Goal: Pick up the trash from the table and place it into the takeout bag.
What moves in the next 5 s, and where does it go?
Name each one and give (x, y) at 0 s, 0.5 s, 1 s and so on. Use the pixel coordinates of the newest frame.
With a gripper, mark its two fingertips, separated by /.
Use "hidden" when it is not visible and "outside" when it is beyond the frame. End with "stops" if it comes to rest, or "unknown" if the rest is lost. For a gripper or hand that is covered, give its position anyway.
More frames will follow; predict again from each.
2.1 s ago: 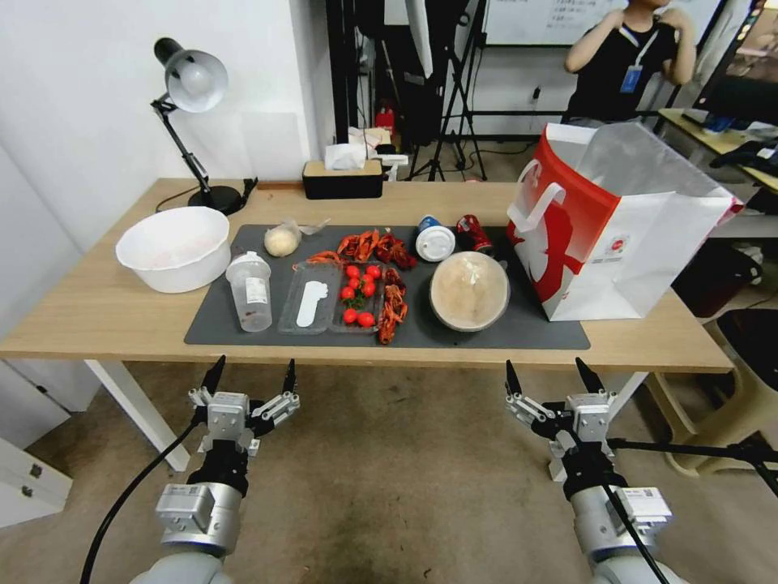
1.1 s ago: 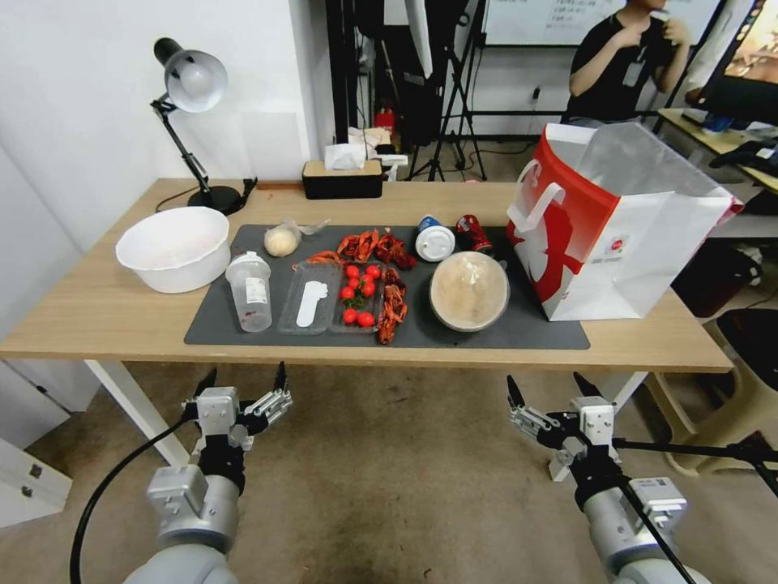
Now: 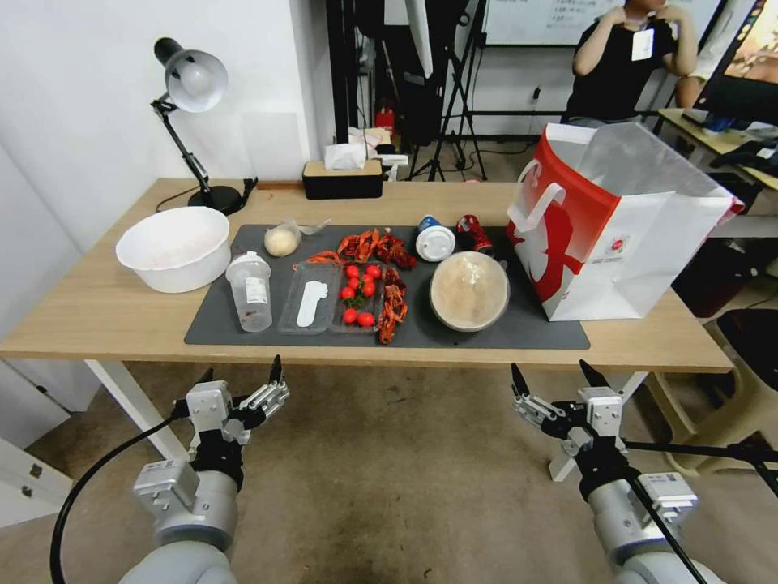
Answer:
beige paper bowl: (469, 292) (469, 292) (469, 292) (470, 292) (471, 290) (473, 288) (483, 252) (548, 184) (650, 95) (658, 144) hidden
robot's left gripper: (214, 370)/(278, 357) (214, 366)/(279, 356) (228, 360)/(290, 353) (222, 360)/(284, 353) (217, 364)/(280, 356) (216, 367)/(279, 358) (217, 366)/(280, 357) (215, 367)/(279, 358) (215, 370)/(279, 360) (209, 376)/(274, 365) (209, 380)/(274, 368)
robot's right gripper: (582, 359)/(515, 362) (555, 352)/(512, 331) (531, 350)/(516, 311) (490, 336)/(476, 297) (473, 332)/(460, 293) (471, 319)/(467, 303) (491, 304)/(491, 304) (527, 255)/(527, 255) (593, 192)/(593, 192) (719, 132)/(697, 129) (718, 151)/(656, 144)

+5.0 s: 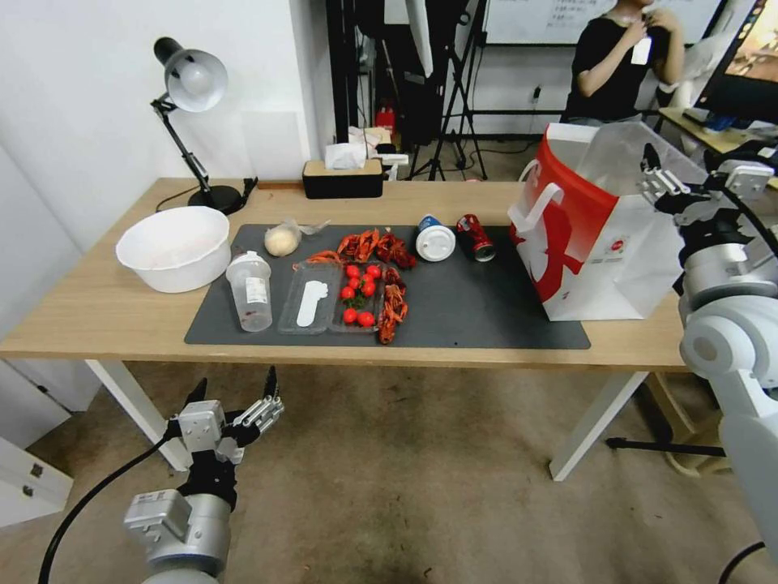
robot's right gripper: (718, 151)/(656, 144) (646, 177)/(582, 173) (621, 229)/(554, 234) (612, 317)/(547, 319) (597, 366)/(535, 364) (583, 359)/(523, 358) (554, 301)/(496, 302) (521, 269)/(467, 270) (510, 263)/(458, 261) (486, 221)/(437, 220) (460, 223)/(415, 225)

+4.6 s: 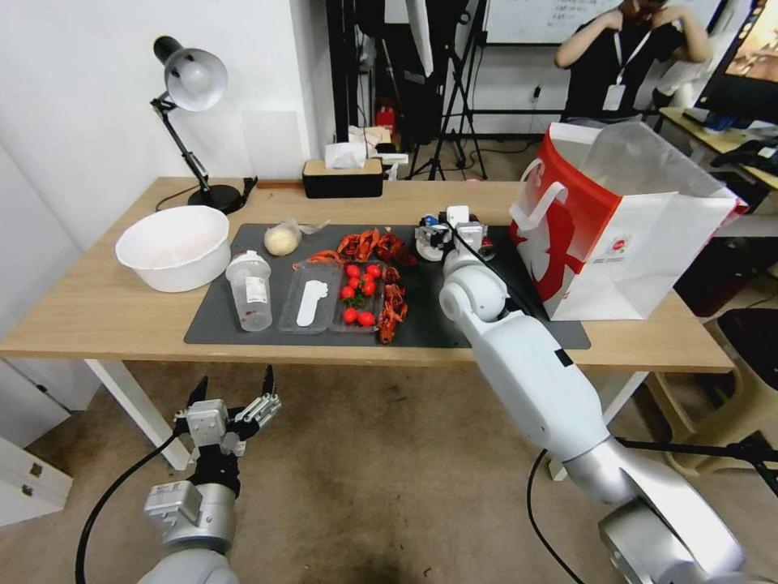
blue paper cup with white lid: (434, 238) (435, 237) (436, 236) (438, 235) (442, 189) (535, 91) (649, 105) hidden hidden hidden hidden
robot's right gripper: (480, 217)/(432, 216) (455, 225)/(411, 228) (457, 233)/(414, 236) (454, 235)/(421, 236) (459, 195)/(428, 198) (576, 99)/(531, 103) (684, 115)/(624, 116) (695, 134)/(616, 135) (612, 148)/(544, 155) (591, 249)/(527, 256) (585, 343)/(521, 346)

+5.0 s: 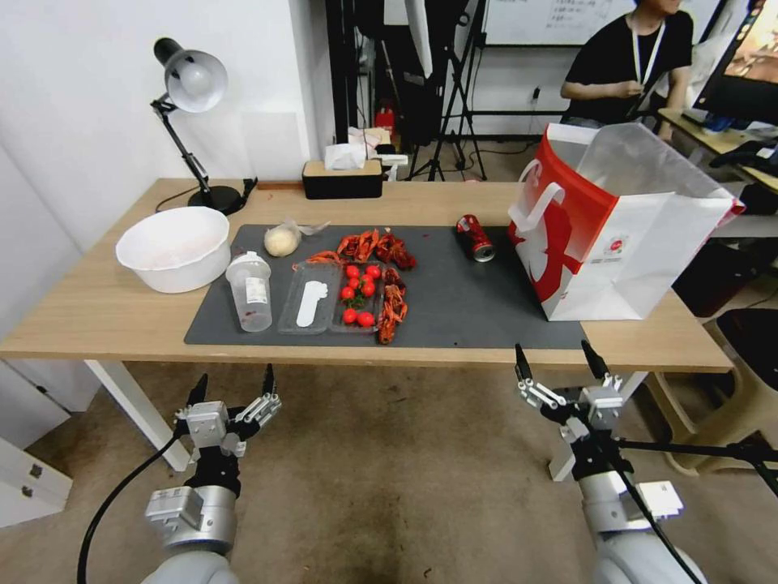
robot's right gripper: (585, 343)/(521, 346) (582, 355)/(518, 355) (578, 357)/(515, 358) (581, 358)/(517, 359) (566, 321)/(504, 326) (529, 281)/(471, 290) (518, 252)/(463, 261) (532, 229)/(477, 234) (536, 221)/(484, 225) (528, 216)/(478, 224) (520, 221)/(471, 229)

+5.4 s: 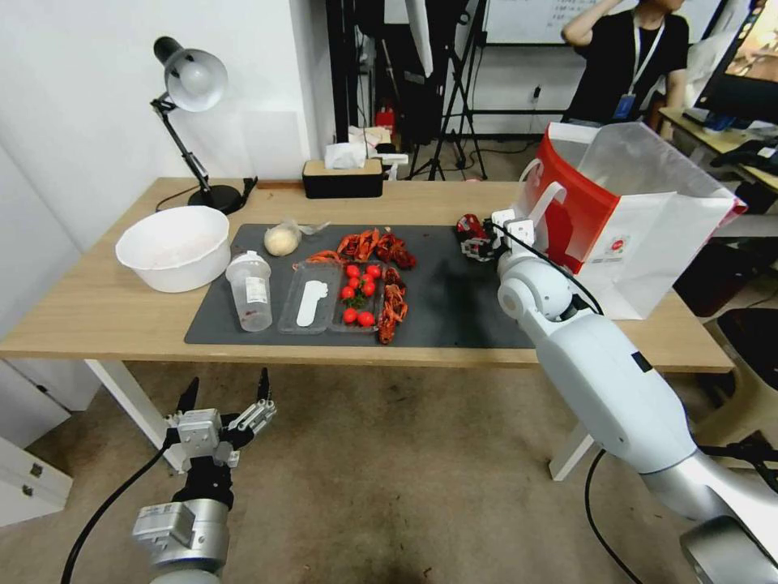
crushed red soda can: (475, 237) (475, 237) (475, 237) (475, 237) (475, 237) (475, 237) (476, 237) (476, 234) (471, 228) (464, 198) (470, 151)
robot's right gripper: (515, 226)/(468, 233) (511, 232)/(465, 238) (505, 231)/(460, 237) (504, 230)/(461, 236) (505, 234)/(462, 240) (504, 239)/(463, 244) (498, 244)/(468, 247) (493, 245)/(471, 247) (490, 249)/(468, 252) (482, 214)/(457, 218) (494, 157)/(465, 164)

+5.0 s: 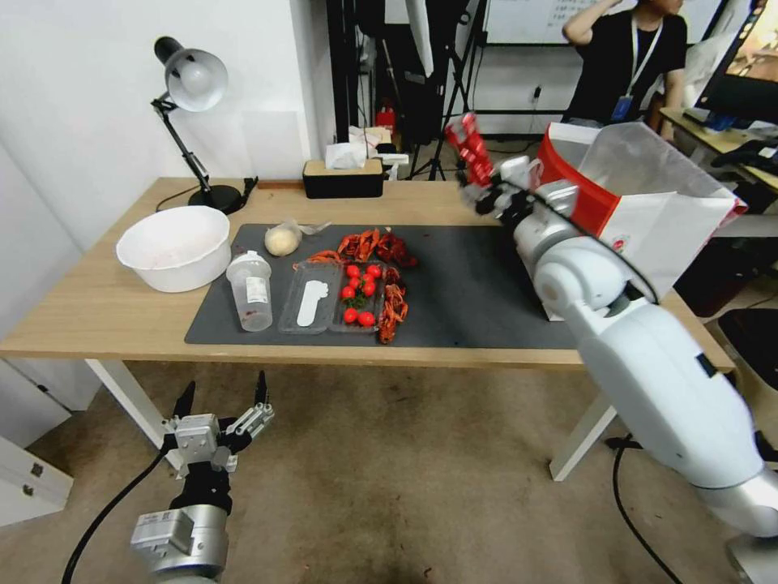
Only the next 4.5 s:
crushed red soda can: (470, 151) (630, 58) (621, 112) hidden hidden hidden hidden hidden hidden hidden
robot's left gripper: (196, 383)/(262, 373) (194, 381)/(261, 371) (196, 381)/(263, 372) (195, 381)/(262, 372) (195, 378)/(261, 368) (197, 378)/(262, 368) (198, 375)/(263, 365) (193, 370)/(258, 360) (199, 345)/(260, 334) (199, 302)/(252, 291)
robot's right gripper: (494, 157)/(465, 164) (638, 78)/(597, 83) (684, 94)/(617, 101) (668, 112)/(594, 118) (571, 159)/(508, 167) (582, 256)/(522, 257) (588, 343)/(530, 341) (581, 353)/(524, 350) (581, 354)/(523, 352) (573, 349)/(515, 349)

